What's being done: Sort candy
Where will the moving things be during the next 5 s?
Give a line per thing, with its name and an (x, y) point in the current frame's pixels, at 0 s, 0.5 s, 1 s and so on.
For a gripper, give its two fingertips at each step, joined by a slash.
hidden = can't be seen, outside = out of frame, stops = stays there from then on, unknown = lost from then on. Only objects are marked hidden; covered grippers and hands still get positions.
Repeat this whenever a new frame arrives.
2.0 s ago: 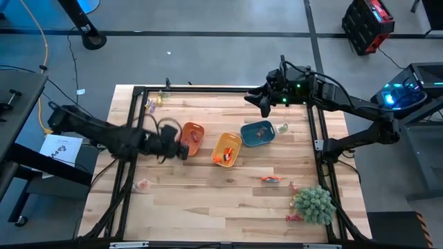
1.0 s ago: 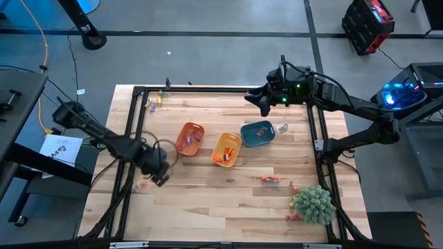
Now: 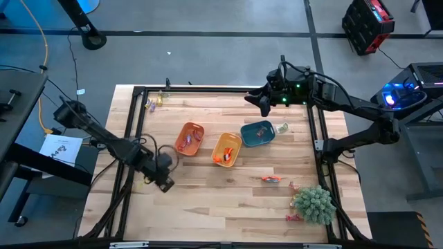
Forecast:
orange and blue wrapped candy: (271, 179) (271, 179) (271, 179) (271, 179) (271, 179) (271, 179) (271, 179) hidden hidden hidden (234, 148)
robot's left gripper: (165, 182)/(166, 182) (226, 132)/(226, 132) (259, 128)/(260, 130) (255, 135)/(256, 142) (230, 139)/(231, 144) (214, 110)/(215, 117) (197, 103)/(197, 111) (168, 86)/(167, 94) (174, 88)/(173, 96) stops
robot's right gripper: (245, 98)/(249, 93) (250, 98)/(252, 93) (251, 94)/(254, 89) (257, 109)/(262, 104) (270, 165)/(273, 158) (268, 184)/(268, 175) (264, 176)/(264, 176) (231, 144)/(231, 144) (227, 142)/(229, 137) (281, 181)/(283, 173) (290, 187)/(294, 181)

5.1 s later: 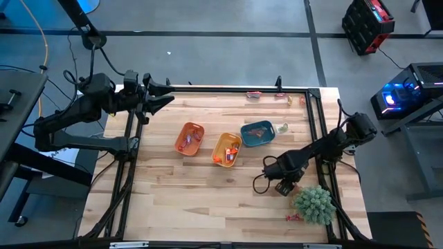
pink candy in clear wrapper: (294, 187) hidden hidden hidden (255, 135) stops
gold wrapped candy: (293, 201) (293, 201) (293, 201) (293, 201) (293, 201) hidden hidden (215, 140) (197, 132) (189, 132) (188, 132)
robot's right gripper: (292, 187)/(296, 181) (285, 176)/(285, 176) (258, 134)/(258, 134) (257, 148)/(261, 143) (286, 200)/(291, 193) (293, 203)/(298, 198) (276, 187)/(277, 187) (222, 140)/(222, 140) (199, 126)/(199, 126) (195, 130)/(198, 125) (253, 174)/(253, 167)

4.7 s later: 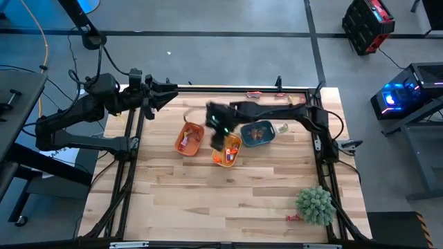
magenta wrapped candy: (293, 218) (293, 218) (293, 218) (294, 220) (294, 221) hidden hidden hidden (197, 131) (188, 131) (190, 135)
robot's right gripper: (212, 143)/(214, 136) (276, 191)/(276, 183) (290, 225)/(289, 216) (289, 214)/(289, 213) (293, 227)/(293, 219) (303, 229)/(300, 219) (298, 218)/(298, 218) (261, 183)/(261, 183) (214, 143)/(214, 143) (186, 125)/(186, 125) (187, 121)/(190, 116)

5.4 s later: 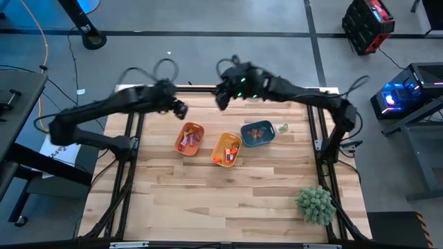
green candy in clear wrapper: hidden hidden hidden hidden (161, 97) (209, 111) (245, 127) (248, 140) stops
robot's left gripper: (176, 99)/(183, 103) (169, 95)/(177, 94) (164, 98)/(171, 95) (162, 98)/(168, 94) (173, 94)/(173, 94) (224, 108)/(224, 108) (248, 128)/(248, 129) (235, 122)/(239, 127) (173, 94)/(182, 94) (158, 100)/(165, 97) (157, 102)/(163, 98)
robot's right gripper: (212, 93)/(216, 87) (234, 81)/(239, 74) (240, 77)/(244, 71) (241, 75)/(246, 69) (241, 78)/(246, 72) (238, 76)/(243, 71) (246, 64)/(250, 59) (246, 66)/(250, 61) (246, 67)/(251, 62) stops

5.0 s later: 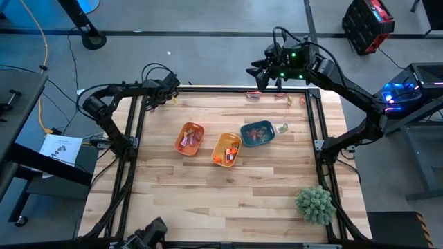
gold wrapped candy: (188, 132) (188, 132) hidden hidden hidden (188, 132) (188, 132) (188, 132) (188, 132) (190, 136) (193, 142)
magenta wrapped candy: (192, 138) (192, 138) (192, 138) hidden hidden (192, 138) (192, 138) (192, 138) (192, 138) (193, 143) (195, 149)
yellow wrapped candy: hidden hidden hidden (189, 147) (190, 147) (191, 147) (191, 147) (191, 147) (191, 147) (191, 151) (190, 157)
purple wrapped candy: (152, 107) (152, 107) hidden (152, 107) hidden hidden hidden hidden hidden hidden (185, 132)
pale gold wrapped candy: hidden hidden (148, 103) (148, 103) hidden hidden hidden hidden hidden hidden (197, 141)
red-orange plastic tub: (190, 139) (190, 139) (190, 139) (190, 139) (190, 139) (190, 139) (190, 139) (190, 139) (190, 139) (190, 143) (191, 148)
robot's left gripper: (157, 102)/(163, 98) (163, 102)/(163, 102) (194, 109)/(194, 109) (192, 139)/(193, 140) (173, 110)/(181, 110) (158, 105)/(165, 104) (149, 106)/(156, 104) (153, 108)/(158, 107) (166, 115)/(166, 115) (189, 109)/(189, 109) (176, 105)/(176, 105)

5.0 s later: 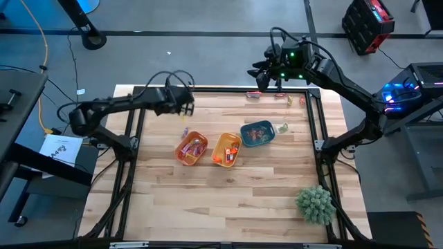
robot's left gripper: (176, 105)/(176, 105) (156, 97)/(156, 97) (147, 99)/(147, 99) (152, 103)/(152, 103) (169, 115)/(169, 115) (175, 118)/(175, 118) (175, 122)/(175, 122) (172, 119)/(174, 123) (176, 124)/(176, 131) (177, 126)/(177, 127) (185, 140)/(185, 140)
robot's right gripper: (248, 72)/(253, 66) (248, 75)/(253, 69) (249, 77)/(254, 72) (250, 78)/(254, 73) stops

